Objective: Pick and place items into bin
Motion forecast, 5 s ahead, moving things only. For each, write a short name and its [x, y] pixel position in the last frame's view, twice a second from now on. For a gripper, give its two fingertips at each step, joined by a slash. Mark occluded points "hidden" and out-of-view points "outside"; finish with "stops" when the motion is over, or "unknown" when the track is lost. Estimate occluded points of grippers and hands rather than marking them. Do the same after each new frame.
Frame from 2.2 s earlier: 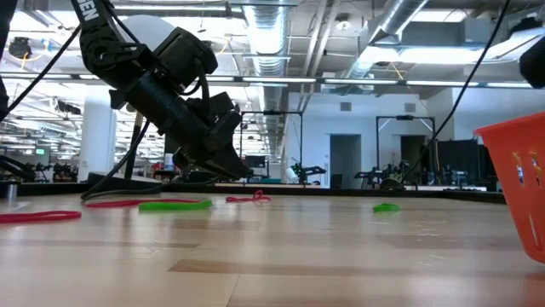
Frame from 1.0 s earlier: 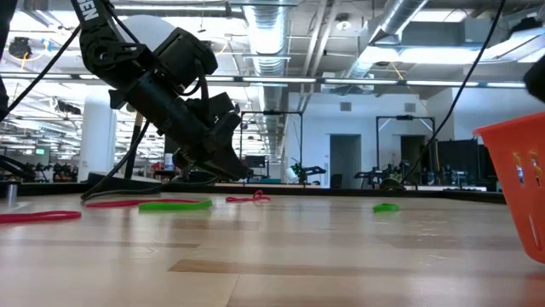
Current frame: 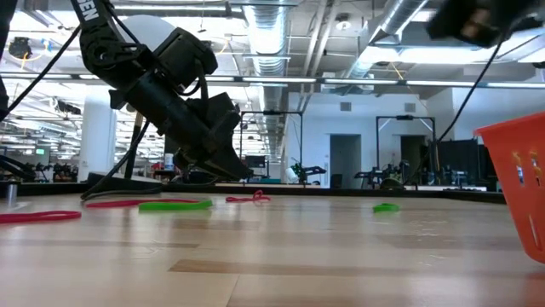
small red rubber band: [249, 198] [249, 198] [249, 198] [249, 198] [249, 198] [248, 198] [247, 197] [246, 197] [246, 197] [246, 197] [262, 185]
robot's left gripper: [240, 177]/[245, 176] [238, 177]/[243, 176] [192, 191]/[195, 190] [166, 169]/[168, 169] stops
robot's right gripper: [521, 4]/[497, 30] [361, 88]/[362, 88] [289, 154]/[292, 153] [261, 173]/[265, 172] [254, 179]/[259, 179] [247, 195]/[252, 194] [253, 177]/[253, 177] [261, 169]/[263, 168] [250, 196]/[256, 191] [254, 211]/[260, 208] [260, 200]/[261, 200]

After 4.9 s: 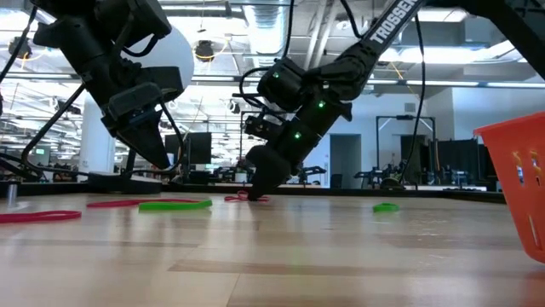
small red rubber band: [246, 197] [326, 139] hidden hidden hidden hidden hidden hidden hidden hidden hidden
robot's left gripper: [165, 166]/[167, 166] [162, 165]/[164, 165] [161, 163]/[163, 162] [158, 161]/[160, 160] [159, 161]/[160, 161] [163, 164]/[166, 163] [144, 191]/[144, 191] [144, 196]/[145, 195] [146, 195]/[147, 194] [146, 194]/[148, 194] [157, 187]/[159, 186]
robot's right gripper: [257, 205]/[258, 205] [317, 87]/[317, 87] outside outside outside outside outside [401, 13]/[391, 21] [354, 72]/[350, 78] [318, 84]/[315, 89] [299, 88]/[299, 92]

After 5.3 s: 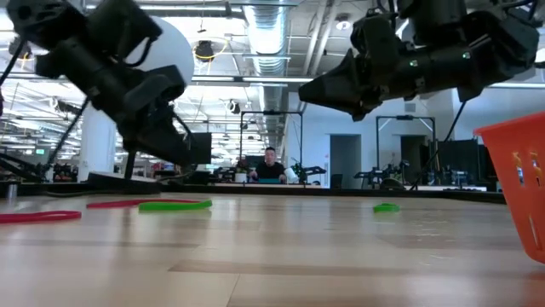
large red rubber band: [141, 203] [145, 203] [148, 203] [152, 203] [180, 190] [215, 169] [227, 167] [242, 167] [265, 158] [339, 115] hidden
green rubber band: [175, 206] [175, 206] [175, 206] [175, 206] [181, 205] [191, 204] stops
robot's left gripper: [189, 164]/[191, 161] [177, 202]/[179, 202] [176, 194]/[178, 193] [172, 212]/[174, 213] [219, 163]/[219, 163] [248, 124]/[248, 124] [249, 123]/[249, 123] [247, 124]/[247, 124] [243, 130]/[242, 129] [227, 147]/[227, 146] [221, 152]/[223, 151]
robot's right gripper: [298, 93]/[299, 96] [297, 103]/[298, 106] [297, 105]/[299, 108] [297, 105]/[299, 108] [299, 103]/[298, 105] [281, 95]/[280, 96] [253, 139]/[254, 131] [252, 141]/[252, 140] [261, 142]/[261, 141] outside outside

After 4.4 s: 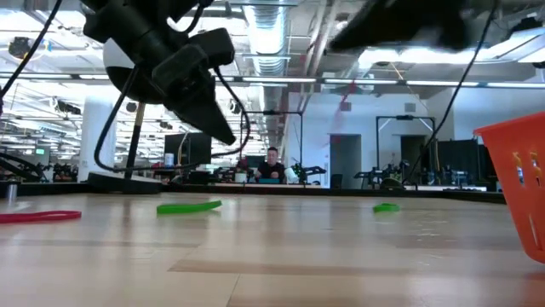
large red rubber band: [36, 217] [36, 217] [36, 217] [36, 217] [36, 217] [36, 217] [36, 217] [37, 217] [38, 217] [38, 217] [52, 208]
robot's left gripper: [233, 141]/[234, 139] [221, 152]/[222, 151] [219, 153]/[221, 151] [219, 153]/[221, 151] [200, 162]/[197, 158] [88, 190]/[72, 188] [72, 211]/[59, 211] [67, 213]/[55, 212] [65, 204]/[52, 200] [83, 203]/[71, 199] [75, 225]/[60, 226]
robot's right gripper: [326, 56]/[326, 56] outside outside outside [433, 44]/[426, 51] [336, 94]/[335, 96] [328, 104]/[327, 105] [331, 107]/[330, 108] stops

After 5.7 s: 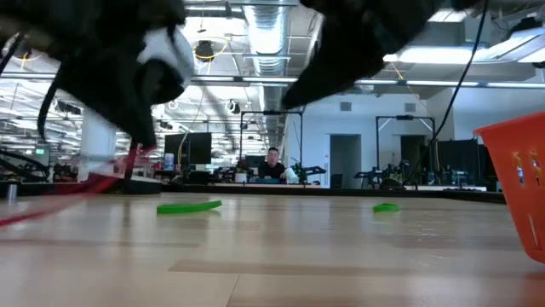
large red rubber band: [75, 192] [100, 189] [122, 187] [129, 187] [137, 186] [144, 186] [249, 155] [419, 103] [526, 101] hidden hidden
robot's left gripper: [152, 147]/[152, 147] [188, 116]/[188, 116] [186, 117]/[186, 117] [186, 117]/[186, 117] [199, 118]/[199, 118] [196, 120]/[196, 120] [204, 117]/[202, 117] [182, 128]/[182, 130] [178, 129]/[177, 132] stops
robot's right gripper: [288, 105]/[287, 106] [209, 135]/[218, 138] [194, 124]/[203, 135] [194, 123]/[203, 134] [198, 132]/[203, 138] [201, 135]/[201, 136] [204, 143]/[204, 143] [275, 19]/[275, 19] outside outside outside

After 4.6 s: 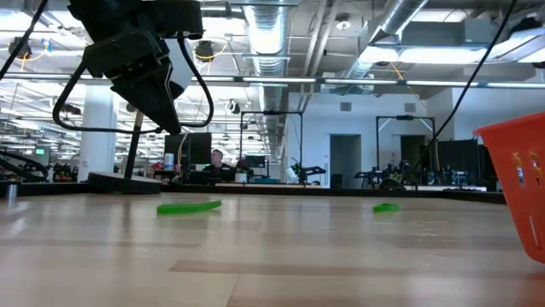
green rubber band: [189, 207] [189, 207] [189, 207] [189, 207] [188, 207] [190, 208] [241, 137] [266, 107] [273, 114] [279, 121] [285, 123]
robot's left gripper: [178, 129]/[177, 132] [177, 129]/[177, 132] [176, 131]/[176, 133] [186, 136]/[188, 138] [198, 199]/[199, 203] [212, 213]/[213, 214] [257, 113]/[257, 113] [278, 87]/[278, 87] [287, 93]/[287, 93] stops
robot's right gripper: outside outside outside outside [481, 143]/[462, 145] [435, 153]/[425, 153] [307, 100]/[309, 109] [297, 78]/[299, 89] [291, 83]/[295, 94] [294, 97]/[295, 101] [295, 100]/[295, 100]

